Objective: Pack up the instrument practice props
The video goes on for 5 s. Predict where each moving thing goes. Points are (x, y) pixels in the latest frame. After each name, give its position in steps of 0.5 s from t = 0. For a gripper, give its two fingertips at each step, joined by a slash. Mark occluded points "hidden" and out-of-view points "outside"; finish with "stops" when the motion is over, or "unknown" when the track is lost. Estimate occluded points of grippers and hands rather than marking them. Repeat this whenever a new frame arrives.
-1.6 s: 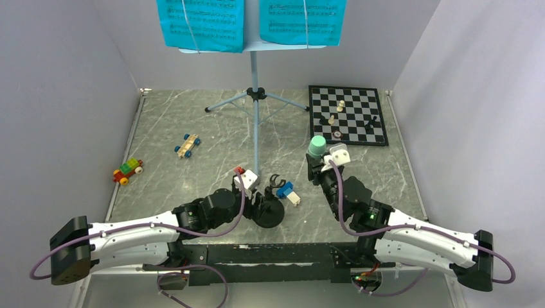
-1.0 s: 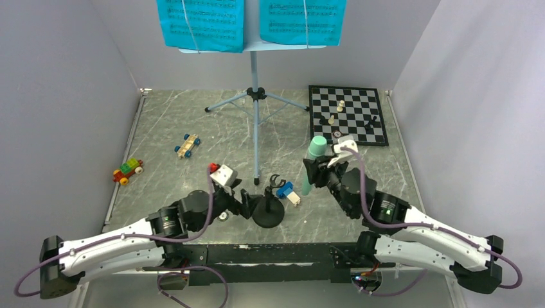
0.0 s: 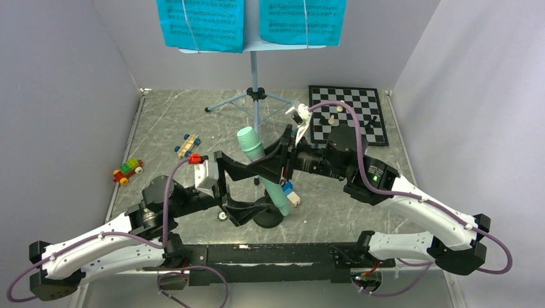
mint green toy microphone: (263, 170) (256, 168) (249, 166) (235, 160) (207, 144) (174, 148) (162, 159) (157, 160) stops
robot's left gripper: (263, 171)/(271, 202) (264, 169)/(272, 198) (276, 182)/(277, 193) (258, 176)/(260, 186) (229, 162)/(236, 167) (177, 164)/(186, 162) (164, 171)/(172, 169) (159, 173)/(167, 170) (158, 173)/(172, 168) (158, 138)/(182, 130) (236, 175)/(254, 189)
robot's right gripper: (247, 165)/(252, 157) (247, 167)/(250, 158) (243, 167)/(245, 157) (253, 167)/(255, 162) (268, 170)/(279, 151) (281, 179)/(295, 162) (289, 185)/(302, 167) (286, 185)/(301, 168) (289, 183)/(305, 166) (288, 182)/(305, 166) (290, 184)/(309, 172)

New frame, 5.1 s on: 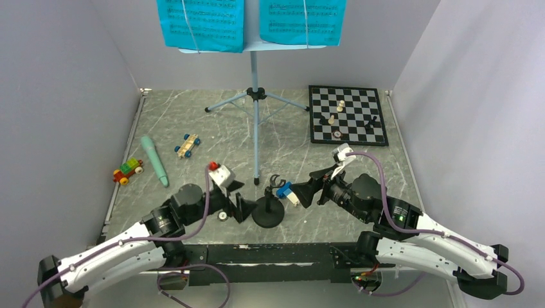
black microphone stand: (269, 205) (269, 205) (269, 205) (268, 204) (252, 187) (199, 163) (171, 143) (174, 139) (182, 147) (184, 164) (185, 166)
robot's left gripper: (244, 184)/(259, 201) (253, 195)/(266, 212) (263, 194)/(273, 207) (272, 200)/(273, 201) (257, 188)/(258, 189) (191, 153)/(194, 153) (162, 142)/(164, 140) (165, 123)/(167, 122) (179, 145)/(182, 144) (180, 161)/(183, 161) (177, 155)/(183, 153)

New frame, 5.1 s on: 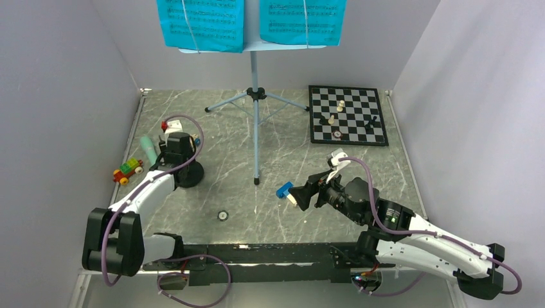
light blue tripod music stand: (255, 73) (255, 73) (255, 73) (255, 73) (255, 73) (256, 76) (255, 83) (251, 89) (254, 96) (253, 99) (252, 100)
turquoise sheet of music: (302, 22) (302, 22) (302, 22) (302, 22) (303, 22) (306, 25) (308, 31) (304, 36) (312, 41) (311, 45) (311, 46)
turquoise sheet of music: (202, 25) (202, 25) (202, 25) (202, 25) (203, 25) (203, 26) (199, 32) (188, 38) (189, 45) (185, 48) (184, 49)
robot's left gripper: (173, 159)/(185, 156) (162, 163)/(182, 156) (196, 143)/(224, 146) (237, 141)/(259, 145) (252, 152)/(263, 154) (260, 157)/(261, 157) (252, 167)/(254, 167) (252, 179)/(254, 179) (256, 191)/(259, 191) (253, 196)/(256, 197) (250, 175)/(274, 180)
robot's right gripper: (290, 188)/(309, 176) (290, 190)/(309, 178) (287, 191)/(307, 180) (289, 191)/(310, 182) (290, 188)/(311, 180) (294, 187)/(316, 179) (296, 187)/(317, 179) (296, 187)/(317, 179) (296, 187)/(317, 179) (295, 189)/(316, 182) (306, 172)/(331, 167)

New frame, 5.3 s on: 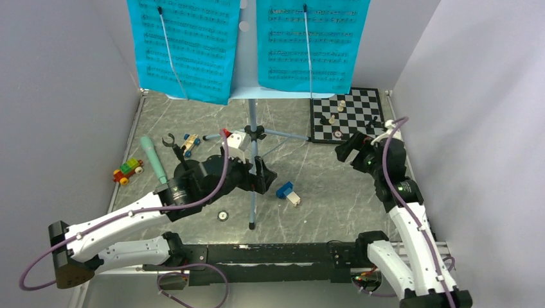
robot's left gripper: (253, 165)/(275, 174) (251, 156)/(272, 170) (259, 132)/(278, 153) (269, 101)/(289, 126) (285, 75)/(309, 99) (291, 66)/(318, 86) (292, 60)/(317, 74) (295, 54)/(320, 68) (300, 49)/(324, 61) (308, 46)/(328, 56) (319, 50)/(331, 56)
robot's right gripper: (337, 147)/(358, 156) (350, 103)/(368, 106) (351, 82)/(369, 79) (345, 75)/(357, 71) (346, 75)/(352, 72) (347, 75)/(348, 74) (340, 75)/(343, 73) (340, 73)/(340, 73) stops

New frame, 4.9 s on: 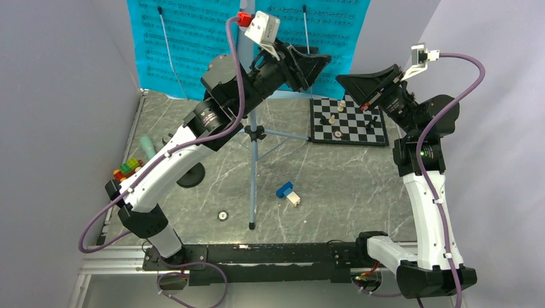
turquoise sheet of music: (308, 48) (308, 48) (307, 48) (337, 42) (393, 40) (445, 54) (424, 110) (393, 144) (375, 157) (379, 155) (364, 164)
robot's left gripper: (318, 49)/(330, 56) (322, 50)/(333, 57) (328, 53)/(331, 55) (327, 53)/(331, 56) (328, 56)/(332, 58) (331, 57)/(334, 58) (316, 64)/(338, 77) (286, 85)/(306, 100) (271, 145)/(286, 158) (266, 184)/(281, 192) (261, 188)/(276, 195)
robot's right gripper: (339, 75)/(339, 75) (339, 75)/(339, 75) (340, 74)/(340, 74) (355, 70)/(355, 70) (405, 78)/(405, 78) (431, 91)/(431, 91) (412, 96)/(412, 96) (386, 105)/(386, 105) (357, 138)/(357, 138) (365, 130)/(366, 130) (346, 174)/(346, 174)

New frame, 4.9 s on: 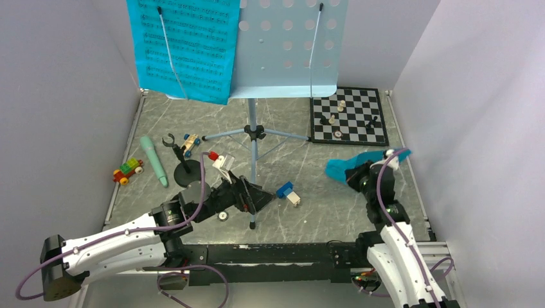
turquoise sheet of music: (366, 163) (348, 165) (342, 166) stops
robot's left gripper: (261, 187)/(276, 194) (261, 190)/(276, 196) (259, 191)/(273, 195) (257, 191)/(272, 195) (239, 184)/(256, 187) (187, 165)/(206, 167) (150, 139)/(174, 147) (144, 103)/(173, 114) (141, 83)/(174, 92) (111, 85)/(145, 87) (130, 78)/(170, 83)
robot's right gripper: (348, 170)/(348, 170) (338, 182)/(338, 182) (335, 174)/(341, 183) (341, 168)/(353, 180) (335, 162)/(350, 162) (335, 153)/(353, 143) (331, 123)/(345, 102) (261, 107)/(272, 84) (230, 101)/(248, 85) (214, 84)/(236, 76) (210, 80)/(221, 77)

